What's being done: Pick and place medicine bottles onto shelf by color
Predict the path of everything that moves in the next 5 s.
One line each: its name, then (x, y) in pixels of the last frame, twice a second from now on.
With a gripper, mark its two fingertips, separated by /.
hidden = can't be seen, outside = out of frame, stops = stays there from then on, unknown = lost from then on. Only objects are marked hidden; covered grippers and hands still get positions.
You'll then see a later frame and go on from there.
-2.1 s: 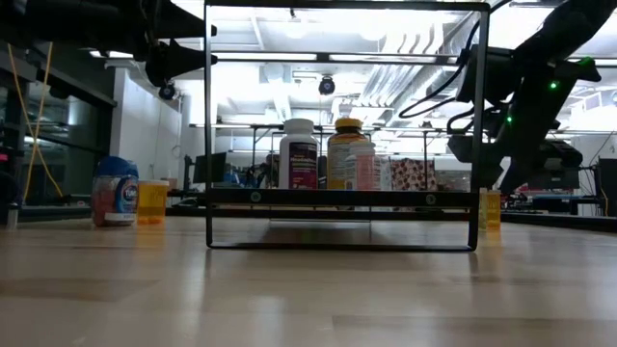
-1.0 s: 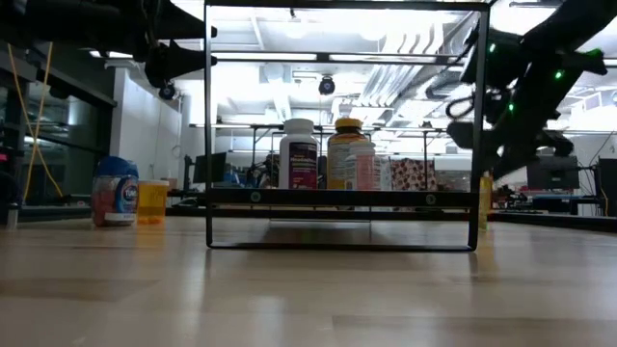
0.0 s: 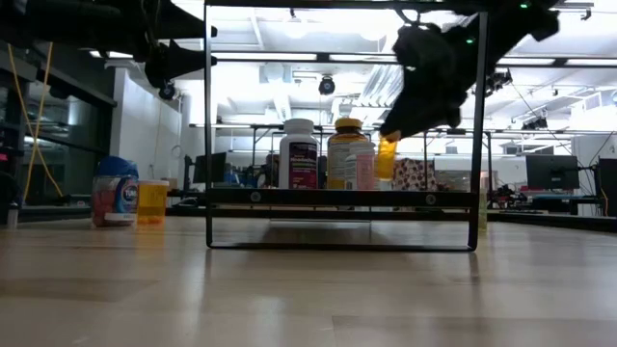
orange pill bottle: (387, 156) (371, 167) stops
slim pale yellow bottle: (481, 202) (481, 202) (481, 202) (481, 202) (481, 202) (481, 202) (478, 200) (475, 199) (471, 197) (377, 110) (334, 143)
robot's right gripper: (381, 134)/(386, 140) (363, 149)/(369, 152) (362, 147)/(369, 151) (363, 124)/(374, 133) (451, 142)/(476, 139) (457, 187)/(484, 185) (458, 190)/(486, 189) (464, 201)/(484, 200) (455, 188)/(467, 187) (367, 82)/(376, 87) (326, 127)/(334, 130)

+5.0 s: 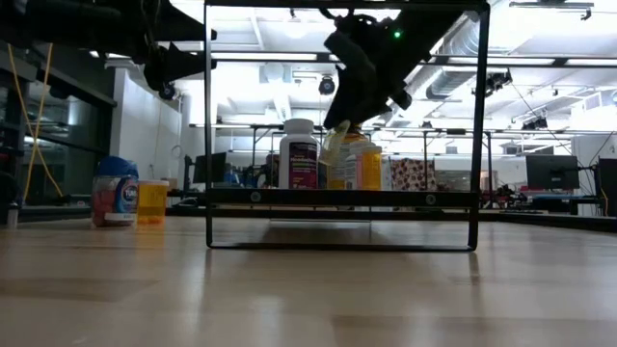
orange pill bottle: (371, 171) (371, 171) (371, 171) (425, 193) (478, 215) (510, 228) stops
slim pale yellow bottle: (334, 143) (347, 154) (350, 159) (348, 163) (347, 167) stops
robot's right gripper: (326, 127)/(334, 130) (338, 141)/(346, 143) (341, 145)/(348, 147) (339, 159)/(347, 160) (333, 154)/(341, 155) (329, 151)/(344, 154) (374, 106)/(389, 109) (529, 185)/(541, 177) (539, 204)/(503, 194) (543, 220)/(496, 209) (533, 244)/(488, 230)

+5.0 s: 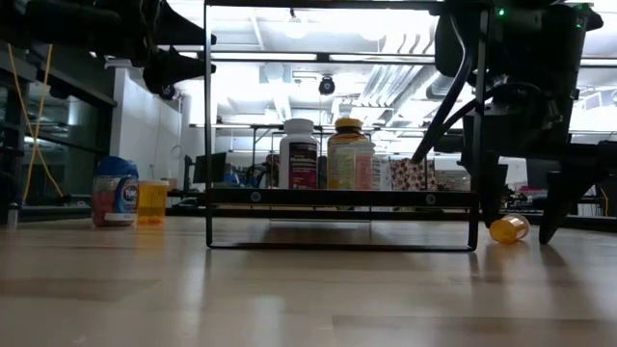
orange pill bottle: (509, 228) (478, 168) (447, 108) (414, 64) (378, 81) (355, 76) (349, 65) (349, 67) (348, 68) (346, 72) (340, 80)
robot's left gripper: (216, 67)/(216, 41) (216, 67)/(216, 41) (217, 60)/(217, 32) (264, 42)/(258, 14) (329, 42)/(331, 32) (341, 57)/(347, 50) (345, 65)/(349, 50) (346, 60)/(348, 51) (347, 58)/(349, 48) (347, 57)/(348, 52) (338, 66)/(341, 62)
robot's right gripper: (533, 244)/(488, 230) (514, 236)/(498, 231) (508, 163)/(495, 159) (408, 60)/(405, 61) (384, 100)/(382, 104) (357, 83)/(356, 89) (350, 69)/(347, 77) (352, 77)/(350, 83) (349, 74)/(347, 80) (349, 74)/(347, 80) (366, 85)/(362, 93)

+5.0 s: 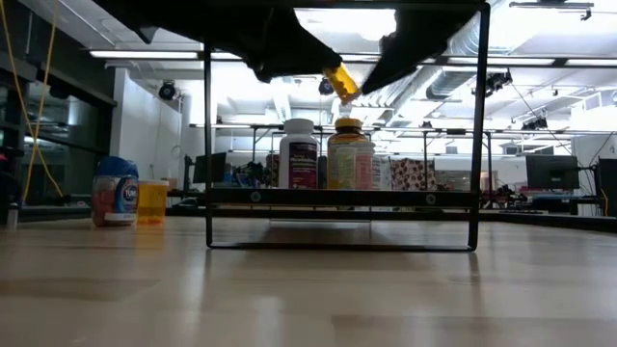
orange pill bottle: (340, 80) (303, 27) (293, 15) (302, 19) (302, 20) (301, 21) (301, 22) (304, 23) (329, 46) (379, 103) (384, 137)
robot's left gripper: (338, 66)/(341, 62) (299, 18)/(301, 9) (293, 13)/outside (297, 17)/(298, 3) (298, 20)/(299, 6) (296, 21)/(298, 7) (296, 22)/(298, 8) (300, 24)/(300, 7) (290, 38)/(291, 14) (260, 26)/(258, 2) (261, 27)/(258, 3)
robot's right gripper: (366, 85)/(362, 93) (423, 119)/(419, 126) (352, 18)/(352, 48) (313, 11)/(314, 43) (316, 3)/(317, 35) (315, 8)/(316, 39) (315, 18)/(316, 32) (316, 24)/(317, 38) (332, 29)/(335, 41) (388, 86)/(392, 91) (392, 147)/(394, 148)

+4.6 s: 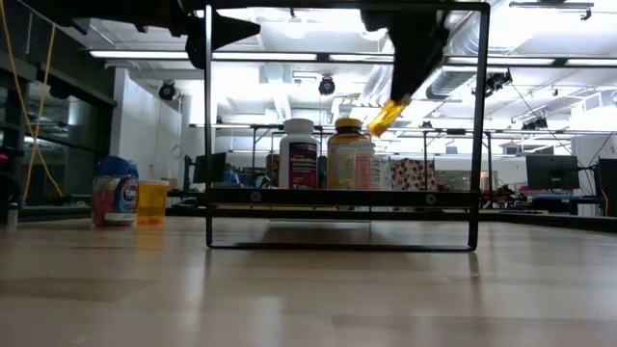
orange pill bottle: (389, 115) (383, 142) (378, 170) (379, 167) (381, 165) (382, 162) (339, 58) (299, 19) (295, 21) stops
robot's left gripper: (261, 27)/(258, 2) (261, 27)/(258, 2) (261, 28)/(259, 4) (261, 28)/(259, 4) (261, 30)/(259, 6) (261, 29)/(259, 5) (259, 31)/(253, 8) (289, 18)/outside (291, 24)/(287, 6) (290, 21)/(289, 14) (289, 27)/(289, 19)
robot's right gripper: (395, 102)/(398, 106) (392, 153)/(394, 154) (380, 159)/(384, 159) (391, 159)/(394, 159) (397, 173)/(400, 172) (402, 162)/(404, 161) (377, 78)/(377, 83) (319, 32)/(320, 42) (307, 27)/(309, 37) (308, 28)/(310, 38) (324, 26)/(325, 35)

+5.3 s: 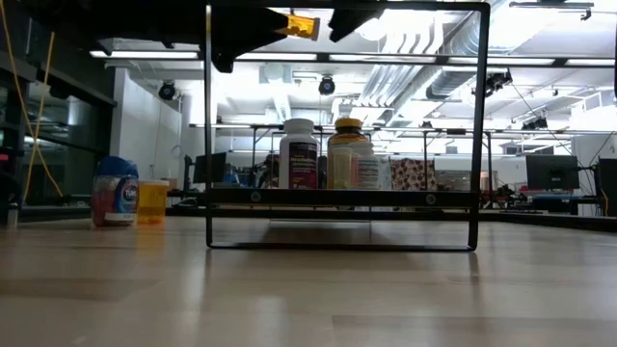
orange pill bottle: (295, 26) (270, 11) (280, 17) (290, 23) (296, 24) (295, 18) (299, 18) (306, 23) (309, 27) (309, 31) (309, 35)
robot's left gripper: (288, 31)/(289, 24) (266, 14)/(264, 4) (267, 29)/(266, 18) (291, 33)/(291, 22) (292, 32)/(291, 21) (292, 21)/(290, 8) (292, 21)/(290, 7) (308, 28)/(307, 14) (305, 37)/(304, 24) stops
robot's right gripper: (332, 29)/(334, 41) (365, 67)/(366, 76) (341, 35)/(342, 59) (317, 27)/(317, 52) (317, 16)/(317, 42) (318, 10)/(317, 34) (318, 7)/(316, 32) (317, 15)/(315, 40) (317, 16)/(315, 40) (316, 25)/(315, 41) (316, 26)/(316, 40)

